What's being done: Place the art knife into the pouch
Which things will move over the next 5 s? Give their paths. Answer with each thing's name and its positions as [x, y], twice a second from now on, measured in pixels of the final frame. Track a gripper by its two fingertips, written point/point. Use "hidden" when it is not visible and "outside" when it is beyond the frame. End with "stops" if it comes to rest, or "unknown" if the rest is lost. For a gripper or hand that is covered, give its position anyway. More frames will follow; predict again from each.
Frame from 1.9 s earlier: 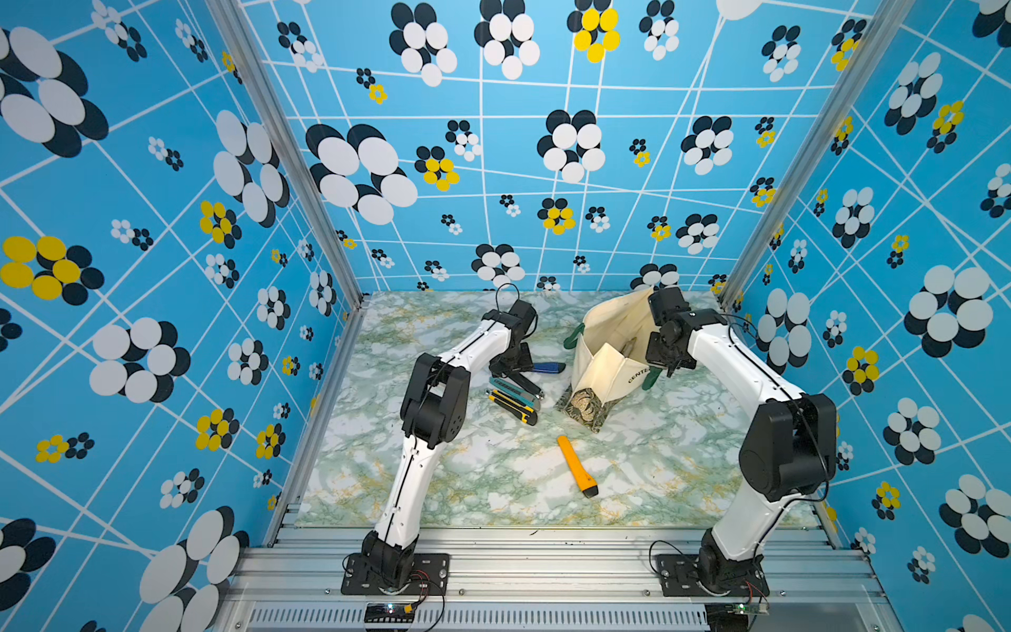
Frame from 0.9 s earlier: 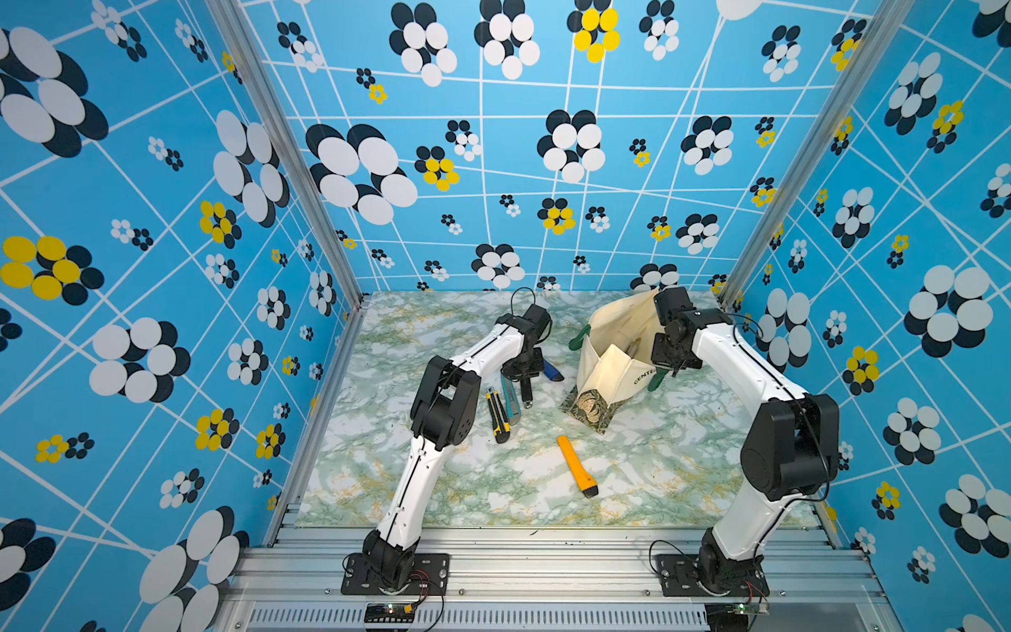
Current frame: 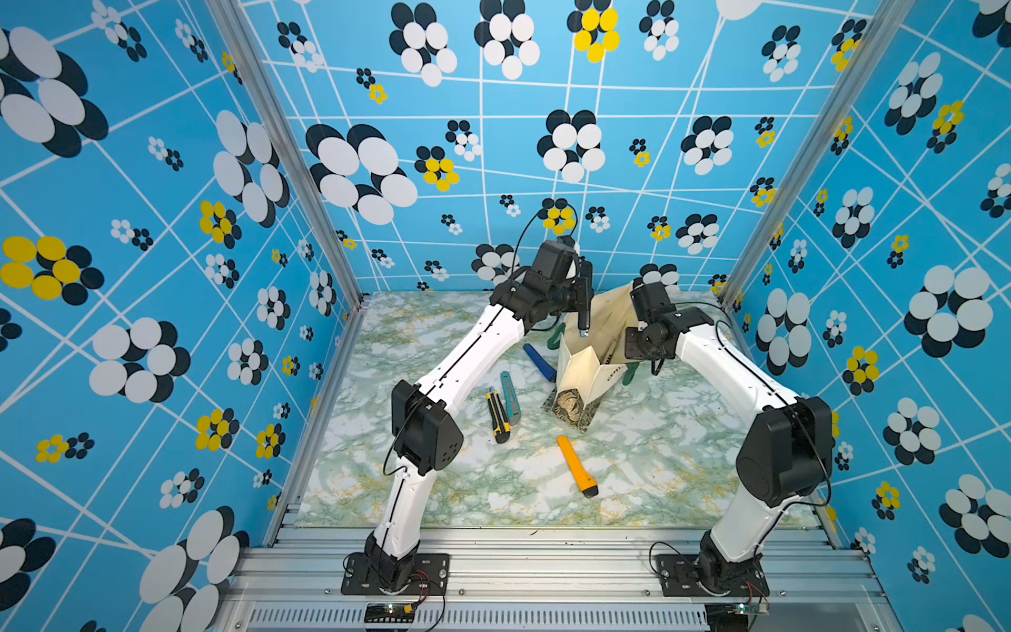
black art knife: [584, 299] hidden [599, 351] stops
teal art knife: [510, 397] [510, 397] [510, 397] [510, 397] [510, 397] [510, 397] [509, 395] hidden [596, 291] [593, 327] [590, 355]
robot's left gripper: [581, 293]/[592, 293] [573, 308]/[609, 312] [515, 309]/[554, 310] [497, 389]/[530, 386] [504, 396]/[533, 391] [505, 400]/[522, 400] [507, 392]/[518, 393] [547, 302]/[559, 301] [598, 306]/[610, 307] [579, 310]/[616, 318] [504, 329]/[542, 334]

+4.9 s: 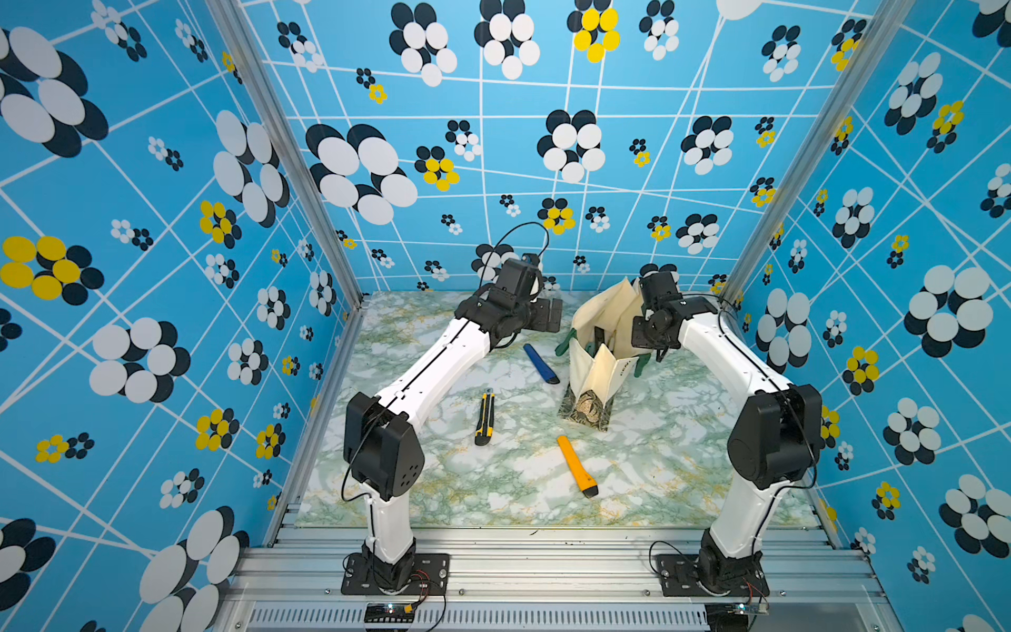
yellow and black art knife: [485, 417] [485, 417] [486, 418] [489, 418] [504, 377] [579, 300] [594, 322] [592, 348] hidden hidden hidden
robot's left gripper: [522, 308]/[561, 313] [473, 408]/[510, 412] [475, 419]/[503, 420] [482, 420]/[496, 420] [494, 385]/[509, 386] [577, 284]/[591, 285] [580, 303]/[614, 305] [554, 279]/[591, 279] [525, 335]/[560, 336] [518, 363]/[549, 362] [520, 370]/[537, 370]

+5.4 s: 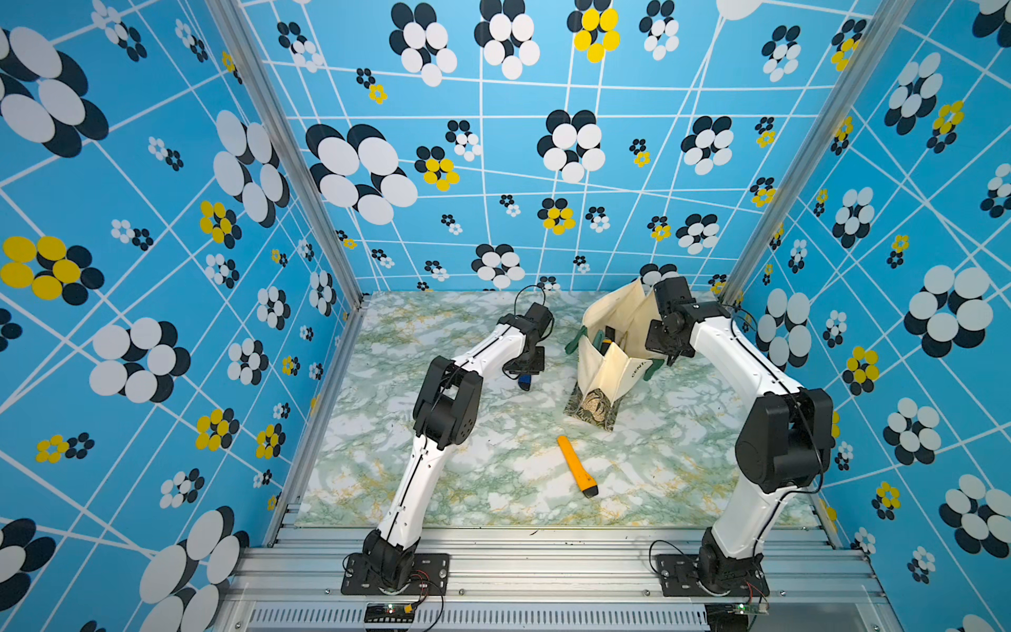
black art knife: [607, 348] [603, 350] [587, 358] [586, 355] hidden hidden hidden [596, 344] stops
blue art knife: [526, 368] [528, 327] [553, 285] [573, 340] hidden hidden hidden hidden hidden hidden hidden
cream pouch with green handles: [613, 354] [600, 355] [579, 359] [578, 359] [582, 355] [589, 351] [595, 349] [601, 350] stops
robot's left gripper: [521, 372]/[532, 372] [516, 325]/[528, 324] [555, 289]/[568, 289] [561, 302]/[595, 304] [542, 314]/[579, 317] [544, 373]/[587, 378] [546, 440]/[588, 449] [566, 472]/[606, 486] [565, 472]/[594, 479] [553, 469]/[567, 471] [549, 455]/[561, 457]
robot's right gripper: [665, 346]/[666, 346] [641, 340]/[642, 340] [602, 337]/[603, 337] [606, 338]/[607, 338] [612, 337]/[613, 337] [621, 327]/[622, 327] [638, 335]/[639, 336] [654, 347]/[655, 348] stops

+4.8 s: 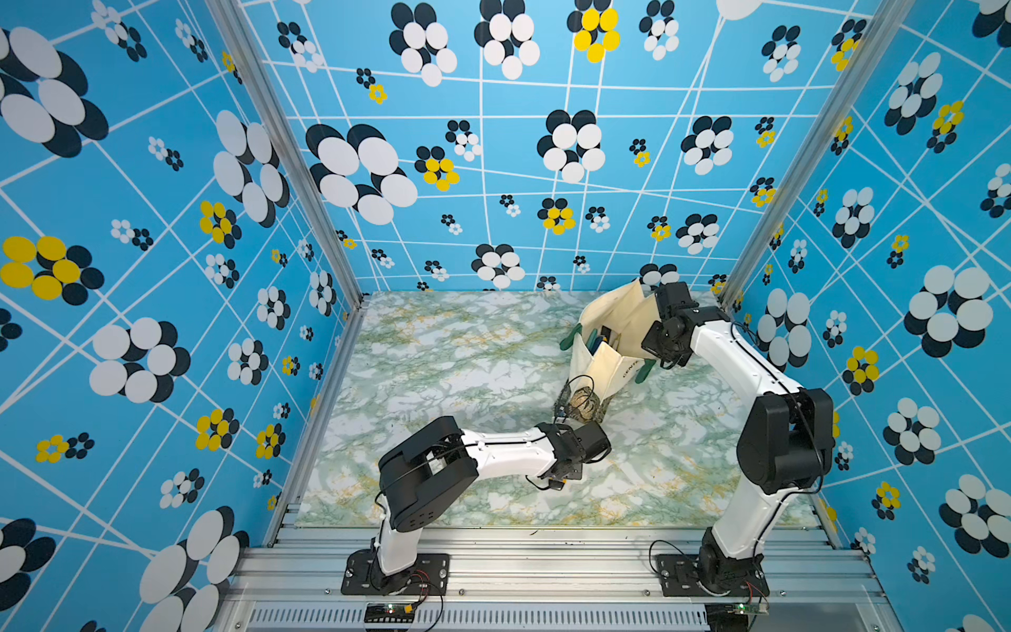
orange art knife: hidden [566, 414] [611, 297] [610, 302] [605, 295] [607, 297] [599, 349] [593, 347] [592, 348] hidden hidden
robot's left gripper: [551, 461]/[563, 462] [557, 407]/[570, 409] [598, 308]/[612, 311] [598, 304]/[610, 306] [596, 301]/[608, 303] [597, 300]/[609, 304] [590, 302]/[618, 312] [566, 297]/[602, 307] [542, 316]/[575, 316] [590, 340]/[622, 344] [609, 354]/[645, 370]
robot's right gripper: [659, 351]/[660, 352] [656, 344]/[657, 344] [650, 342]/[651, 342] [648, 352]/[649, 353] [648, 353]/[649, 354] [650, 356]/[651, 356] [651, 353]/[652, 353] [633, 335]/[663, 353] [625, 308]/[650, 330] [594, 292]/[617, 315] [597, 301]/[621, 322]

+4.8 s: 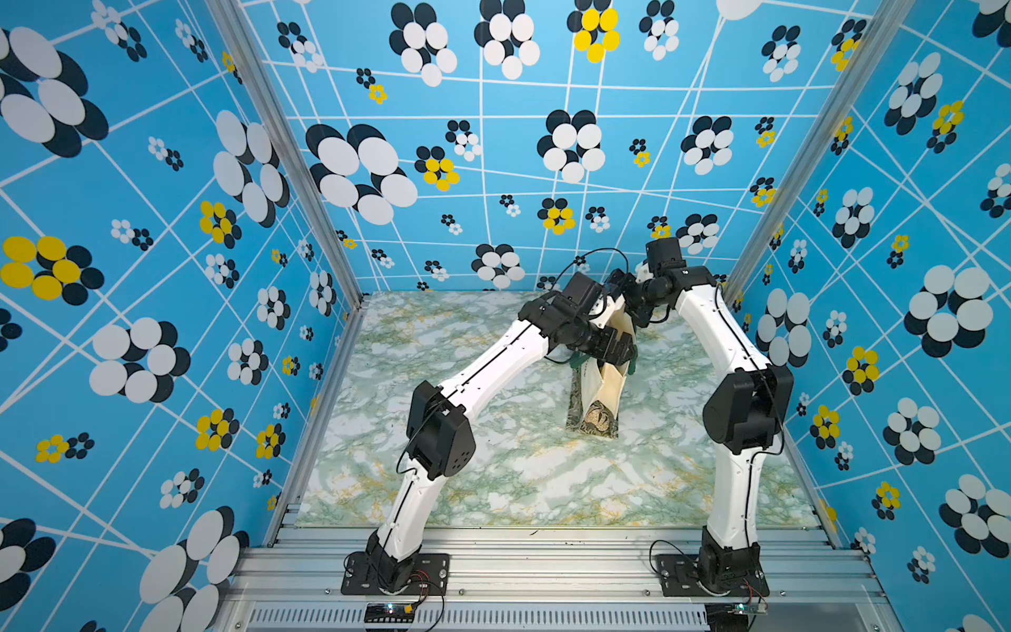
cream pouch with green handles: [599, 367] [599, 367] [592, 366] [588, 362] [585, 355] [579, 348] stops
robot's left gripper: [600, 344]/[635, 355] [604, 355]/[640, 375] [573, 349]/[587, 357] [567, 317]/[577, 323] [562, 317]/[571, 321] [530, 306]/[559, 318] [505, 289]/[544, 301] [450, 332]/[490, 329] [403, 381]/[441, 378] stops
robot's right gripper: [596, 293]/[622, 315] [603, 313]/[613, 322] [619, 323]/[622, 325] [631, 338]/[633, 340] [623, 335]/[625, 337] [605, 319]/[621, 333] [601, 285]/[630, 307] [653, 303]/[688, 324] [710, 337]/[752, 361] [730, 353]/[775, 380] [741, 363]/[788, 391]

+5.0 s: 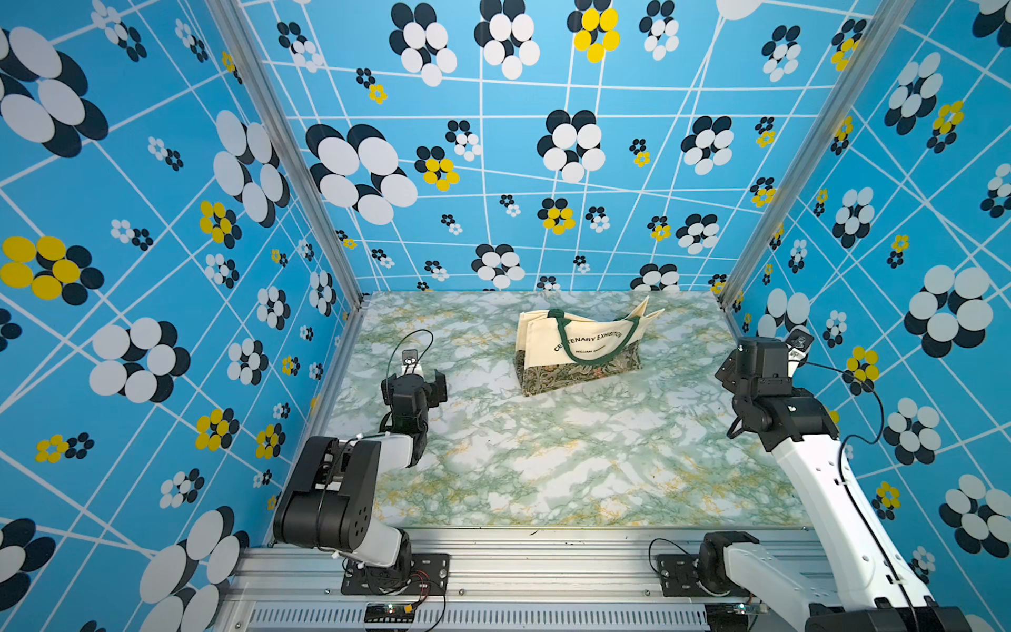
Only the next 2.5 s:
robot's right gripper: [741, 363]/[788, 391] [736, 382]/[783, 410] [695, 404]/[738, 421] [664, 383]/[703, 390] stops

